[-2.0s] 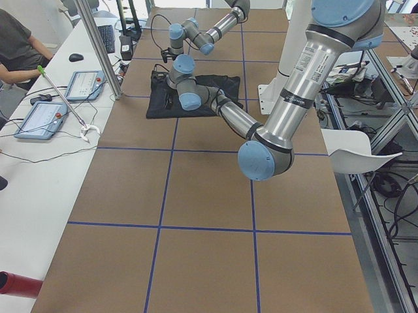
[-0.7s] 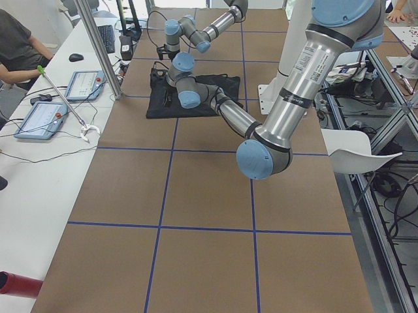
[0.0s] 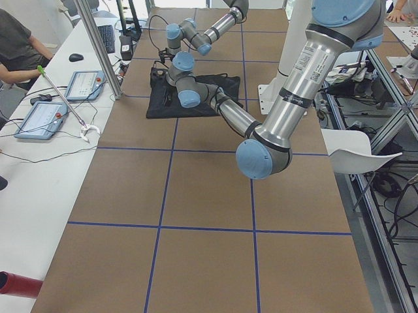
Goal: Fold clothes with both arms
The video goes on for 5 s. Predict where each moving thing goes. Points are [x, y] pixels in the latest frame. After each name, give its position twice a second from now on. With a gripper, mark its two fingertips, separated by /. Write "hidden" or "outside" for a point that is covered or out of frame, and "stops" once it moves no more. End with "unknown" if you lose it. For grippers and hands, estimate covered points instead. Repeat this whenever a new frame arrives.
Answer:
robot's left gripper: [164, 104]/[166, 88] [165, 103]/[166, 87] [164, 102]/[166, 86] [168, 100]/[169, 84] [189, 98]/[188, 81] [218, 101]/[215, 86] [237, 105]/[232, 91] [242, 111]/[236, 97] stops
robot's right gripper: [180, 78]/[177, 69] [180, 77]/[177, 68] [179, 74]/[176, 66] [181, 70]/[180, 64] [192, 62]/[192, 58] [205, 54]/[206, 50] [215, 57]/[215, 55] stops

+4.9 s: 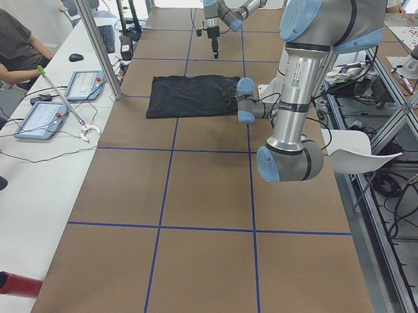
robot's left gripper: [241, 111]/[237, 100] [241, 110]/[237, 100] [241, 109]/[237, 100] [241, 110]/[237, 101] [241, 110]/[237, 102] [240, 107]/[239, 105] [238, 103]/[238, 103] stops
robot's right gripper: [217, 58]/[218, 56] [217, 58]/[218, 55] [217, 58]/[218, 55] [217, 58]/[218, 55] [217, 58]/[218, 55] [217, 58]/[218, 55] [218, 60]/[219, 57] [224, 68]/[226, 65] [230, 77]/[233, 72] [232, 79]/[234, 74] [233, 81]/[236, 75]

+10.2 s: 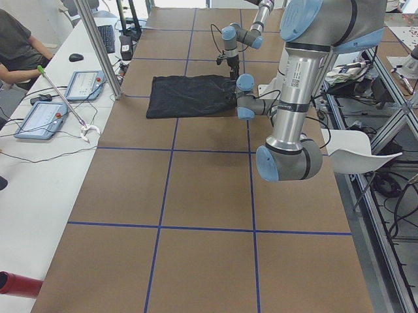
robot's left gripper: [239, 102]/[239, 102] [239, 102]/[239, 102] [239, 102]/[239, 102] [239, 102]/[239, 101] [239, 102]/[238, 101] [240, 94]/[239, 93] [243, 94]/[243, 93] [246, 95]/[246, 95] [237, 89]/[237, 88] [213, 85]/[213, 84] [190, 89]/[190, 89]
robot's right gripper: [236, 83]/[238, 77] [236, 83]/[238, 78] [236, 83]/[237, 79] [236, 82]/[237, 80] [236, 81]/[236, 81] [238, 79]/[238, 79] [246, 74]/[246, 73] [246, 71]/[246, 71] [230, 63]/[231, 63] [214, 61]/[214, 61] [197, 58]/[197, 58]

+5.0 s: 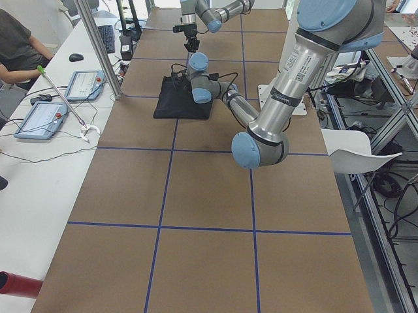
black cloth garment: [187, 95] [185, 95] [182, 95] [179, 96] [177, 97] stops
robot's left gripper: [188, 90]/[188, 89] [177, 93]/[177, 92] [173, 97]/[172, 96] [168, 101]/[168, 101] [164, 104]/[164, 103] [162, 97]/[162, 96] [159, 98]/[159, 96] [153, 102]/[149, 91] [150, 103]/[144, 89] [150, 107]/[144, 92] [150, 110]/[145, 96]
robot's right gripper: [195, 58]/[196, 58] [181, 62]/[181, 62] [174, 66]/[175, 66] [173, 68]/[173, 68] [172, 68]/[173, 68] [172, 67]/[172, 67] [171, 67]/[172, 67] [165, 62]/[172, 59] [170, 69]/[179, 64] [176, 79]/[179, 73] [179, 81]/[177, 73]

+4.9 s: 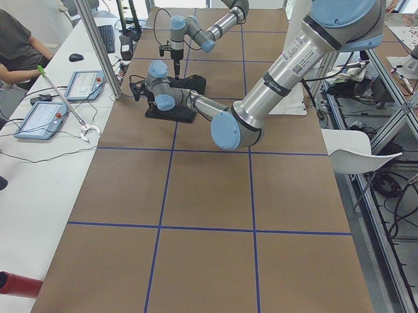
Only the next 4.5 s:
robot's right gripper: [179, 80]/[177, 73] [181, 83]/[179, 76] [182, 84]/[180, 80] [181, 85]/[180, 81] [182, 86]/[181, 83] [182, 86]/[181, 83] [182, 86]/[181, 84] [181, 84]/[180, 83] [175, 78]/[175, 78] [172, 75]/[172, 75]

